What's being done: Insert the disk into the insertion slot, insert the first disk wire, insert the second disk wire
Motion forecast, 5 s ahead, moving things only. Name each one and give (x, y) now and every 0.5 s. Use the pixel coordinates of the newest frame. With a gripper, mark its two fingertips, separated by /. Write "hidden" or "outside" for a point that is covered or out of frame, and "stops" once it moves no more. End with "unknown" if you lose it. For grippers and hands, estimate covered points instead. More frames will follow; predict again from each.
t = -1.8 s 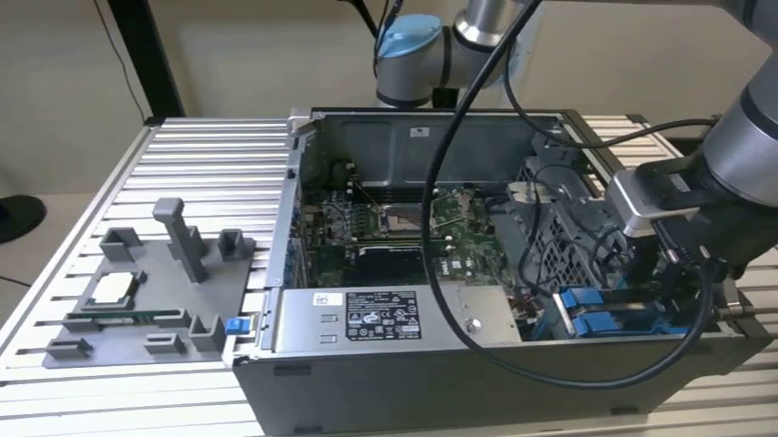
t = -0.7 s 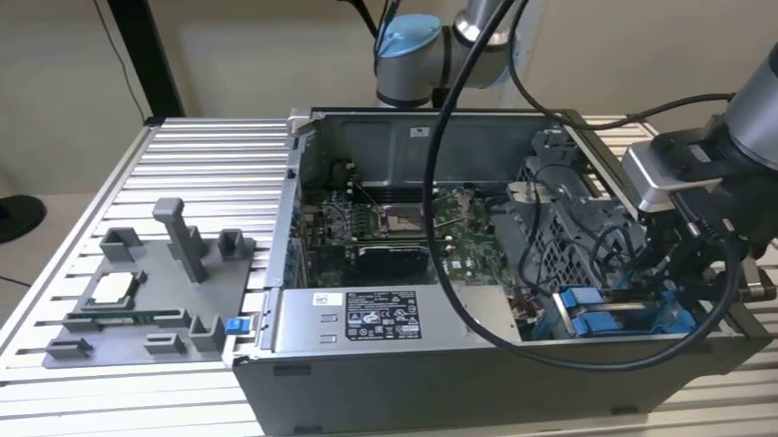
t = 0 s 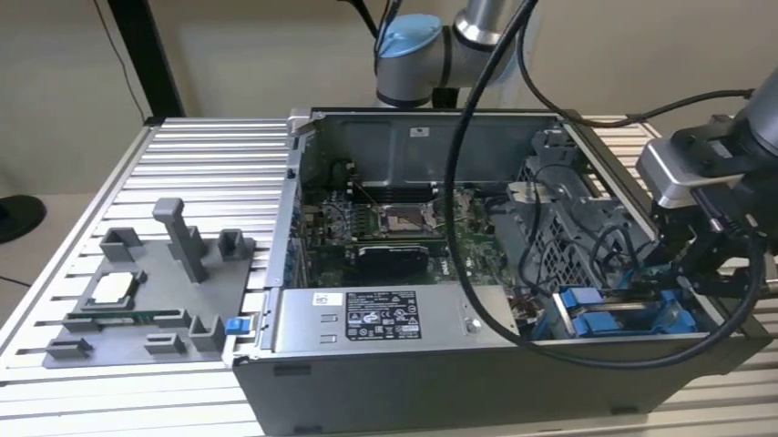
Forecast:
gripper: (645, 229)/(690, 308) (652, 223)/(698, 303) (656, 216)/(703, 295) (661, 214)/(708, 294) (660, 215)/(710, 294) (660, 214)/(711, 293) (664, 214)/(715, 293) (667, 214)/(717, 294) (671, 215)/(720, 298) stops

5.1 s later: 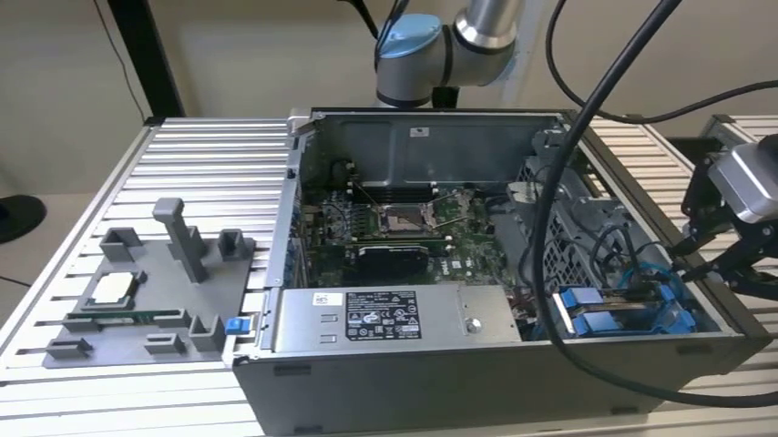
black disk cable: (646, 249) (646, 249) (645, 248) (643, 245) (641, 240) (638, 235) (633, 234) (628, 232) (624, 229) stops
gripper: (669, 219)/(718, 302) (668, 221)/(716, 304) (665, 218)/(709, 301) (668, 233)/(692, 281) (675, 248)/(675, 248) (672, 244)/(672, 244) (663, 244)/(663, 244) (655, 242)/(655, 242) (650, 237)/(650, 237) stops

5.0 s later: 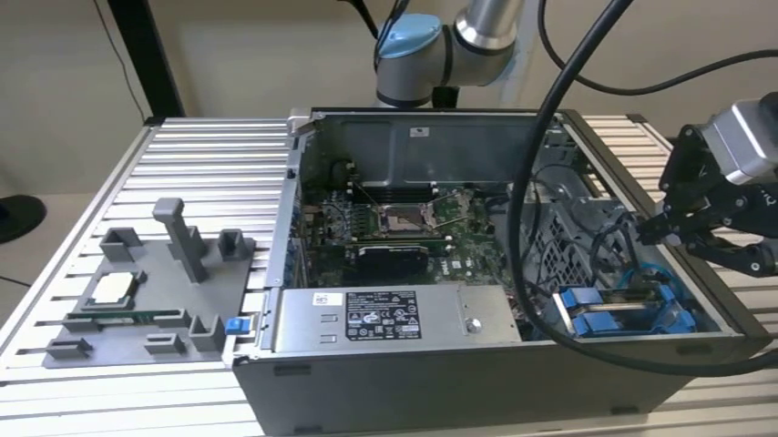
black disk cable: (620, 227) (621, 229) (620, 231) (617, 233) (613, 234) (608, 237) (603, 242) (599, 246) stops
gripper: (647, 234)/(647, 234) (648, 236)/(648, 236) (651, 247)/(651, 247) (644, 240)/(644, 240) (639, 238)/(639, 238) (629, 244)/(629, 244) (627, 260)/(627, 260) (616, 262)/(616, 262) (609, 261)/(609, 261) (608, 266)/(608, 266) (616, 272)/(616, 272)

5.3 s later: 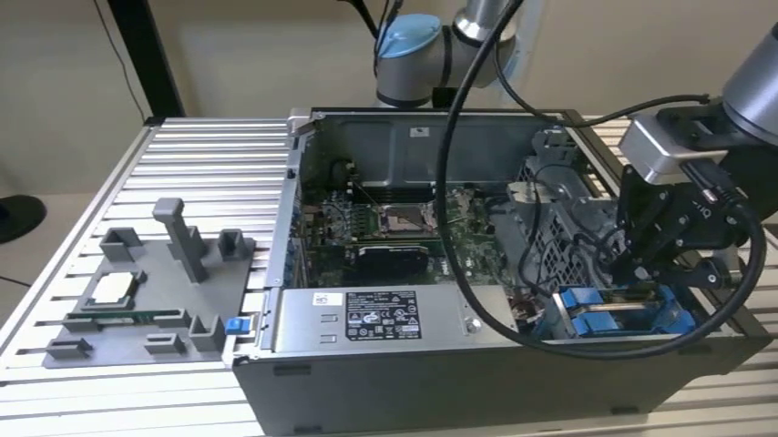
gripper: (619, 275)/(619, 275) (622, 282)/(622, 282) (623, 285)/(623, 285) (623, 284)/(623, 284) (623, 285)/(623, 285) (623, 285)/(623, 285) (624, 285)/(624, 285) (623, 286)/(623, 286) (621, 289)/(621, 289) (610, 244)/(654, 319) (620, 228)/(668, 304)

